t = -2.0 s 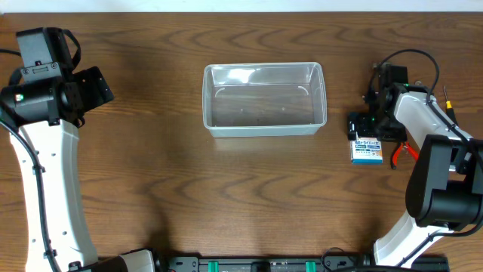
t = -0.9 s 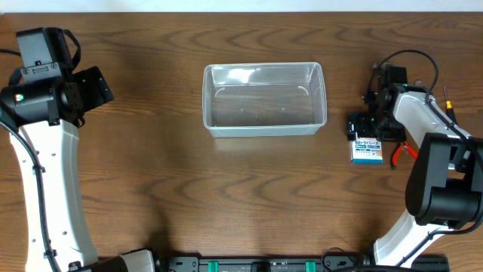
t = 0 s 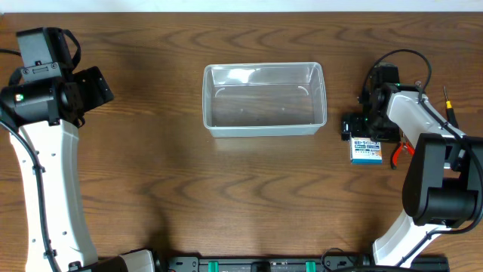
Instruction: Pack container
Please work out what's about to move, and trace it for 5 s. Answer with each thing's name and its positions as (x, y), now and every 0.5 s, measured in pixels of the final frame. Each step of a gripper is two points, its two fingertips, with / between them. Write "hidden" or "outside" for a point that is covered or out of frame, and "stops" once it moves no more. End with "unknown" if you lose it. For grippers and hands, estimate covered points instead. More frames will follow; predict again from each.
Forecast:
blue and white box: (366, 138) (366, 138) (366, 138) (366, 138) (367, 138) (367, 138) (369, 132) (368, 99) (328, 62) (263, 62) (260, 78)
robot's right gripper: (345, 137)/(379, 140) (345, 138)/(379, 141) (345, 138)/(379, 142) (347, 138)/(380, 142) (352, 139)/(378, 142) (352, 139)/(378, 142) (354, 139)/(380, 142) (362, 101)/(390, 103) (311, 60)/(338, 53) (254, 68)/(277, 52) (256, 104)/(274, 82)

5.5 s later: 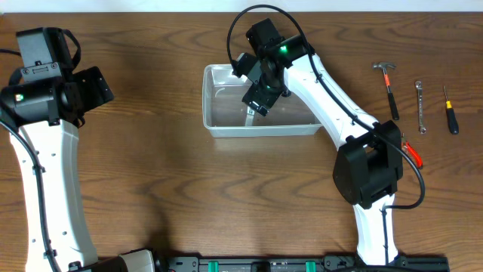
blue and white box: (257, 95) (248, 98) (239, 101) stops
robot's right gripper: (252, 108)/(271, 84) (237, 112)/(255, 85) (224, 121)/(241, 92) (247, 102)/(273, 78) (362, 63)/(406, 55) (375, 58)/(414, 53) (365, 87)/(400, 86) (376, 84)/(411, 84) (374, 81)/(408, 80) (371, 90)/(403, 89) (368, 91)/(400, 89)

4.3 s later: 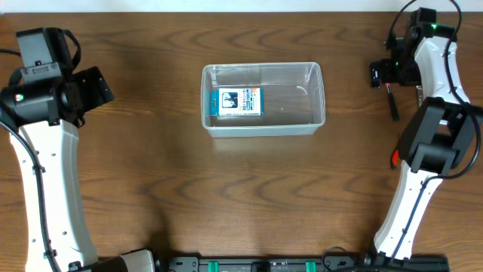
small hammer with orange and black handle: (389, 91) (389, 91) (389, 91) (389, 91) (389, 91) (389, 91) (389, 91) (388, 91) (387, 91) (383, 82) (377, 67)
robot's right gripper: (372, 86)/(406, 84) (370, 91)/(403, 89) (367, 95)/(399, 94) (370, 94)/(402, 94) (371, 92)/(402, 91) (378, 88)/(395, 88) (382, 86)/(392, 85) (385, 85)/(390, 85) (386, 85)/(389, 85) (387, 88)/(388, 88) (388, 76)/(389, 76)

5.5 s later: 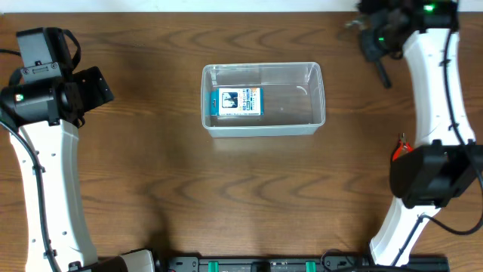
small hammer with orange and black handle: (371, 52) (298, 62) (267, 81) (265, 101) (264, 106) (263, 111) (259, 113) stops
robot's right gripper: (363, 45)/(365, 44) (279, 61)/(280, 60) (261, 81)/(261, 79) (257, 103)/(258, 101) (256, 108)/(257, 106) (255, 109)/(257, 104) (250, 110)/(267, 83) (333, 62)/(377, 42) (362, 80)/(410, 72) (387, 121)/(442, 120) (385, 157)/(439, 160)

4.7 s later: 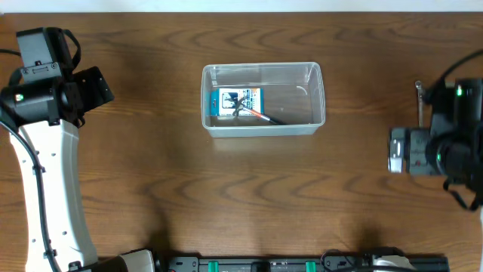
robot's right gripper: (390, 141)/(446, 141) (379, 155)/(430, 158) (356, 159)/(399, 162) (349, 151)/(390, 155) (350, 140)/(391, 143) (363, 148)/(403, 153) (376, 150)/(415, 162) (377, 152)/(415, 165) (378, 152)/(415, 163) (379, 146)/(415, 156) (378, 150)/(412, 164)

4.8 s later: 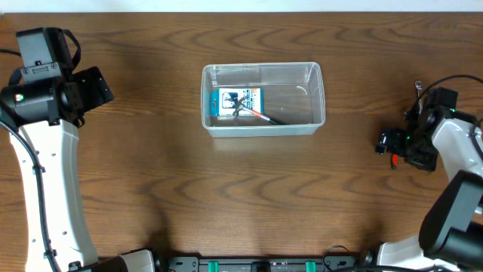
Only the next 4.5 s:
robot's right gripper: (378, 150)/(413, 163) (379, 146)/(412, 160) (379, 145)/(412, 159) (373, 142)/(406, 156) (374, 142)/(407, 156) (372, 146)/(404, 159) (373, 143)/(405, 157) (377, 146)/(409, 161) stops

